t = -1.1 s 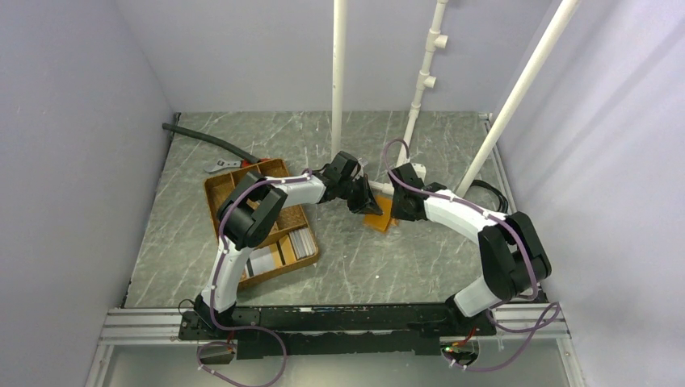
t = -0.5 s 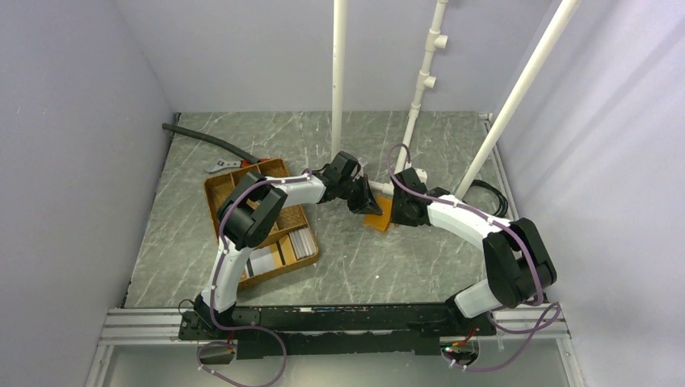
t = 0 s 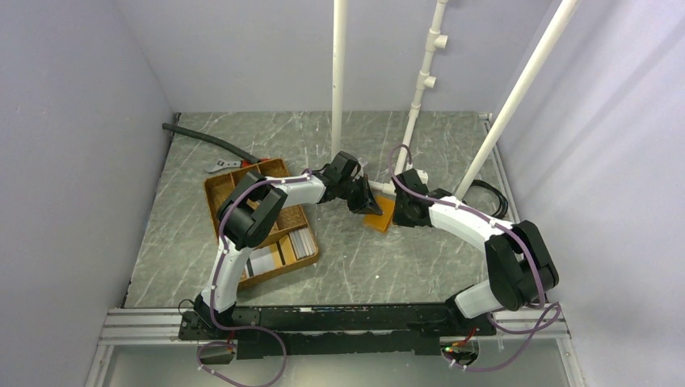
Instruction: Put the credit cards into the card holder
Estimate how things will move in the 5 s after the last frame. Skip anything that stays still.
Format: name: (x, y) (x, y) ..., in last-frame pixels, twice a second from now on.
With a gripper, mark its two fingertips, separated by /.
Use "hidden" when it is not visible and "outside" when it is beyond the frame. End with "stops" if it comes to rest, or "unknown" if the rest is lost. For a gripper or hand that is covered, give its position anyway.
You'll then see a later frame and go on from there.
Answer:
robot's right gripper: (398, 222)/(399, 222) (398, 220)/(401, 221) (400, 223)/(400, 223) (391, 214)/(391, 214) (385, 214)/(385, 214) stops

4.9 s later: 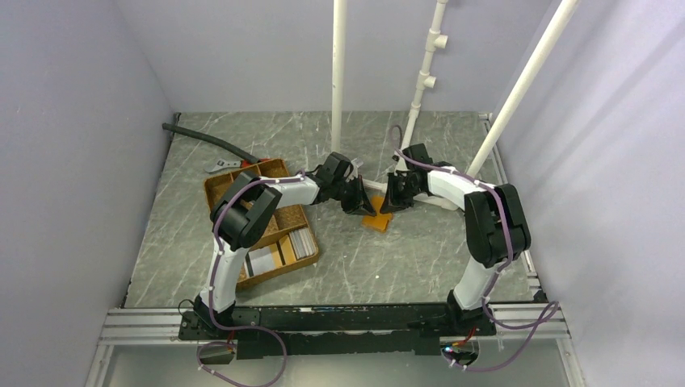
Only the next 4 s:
orange card holder: (379, 214) (379, 214) (379, 214) (379, 214) (397, 228) (415, 253) (426, 260) (455, 264) (455, 264)
robot's left gripper: (374, 214)/(374, 214) (374, 214)/(374, 214) (370, 213)/(373, 212) (329, 189)/(342, 189) (307, 214)/(322, 214) (313, 214)/(328, 214) (313, 215)/(327, 216) (311, 216)/(326, 217) (209, 151)/(241, 159)
robot's right gripper: (381, 212)/(381, 212) (381, 217)/(381, 217) (376, 205)/(384, 206) (352, 199)/(365, 196) (394, 220)/(407, 219) (393, 230)/(420, 232) (409, 252)/(433, 256) (460, 232)/(480, 252) (543, 165)/(580, 188)

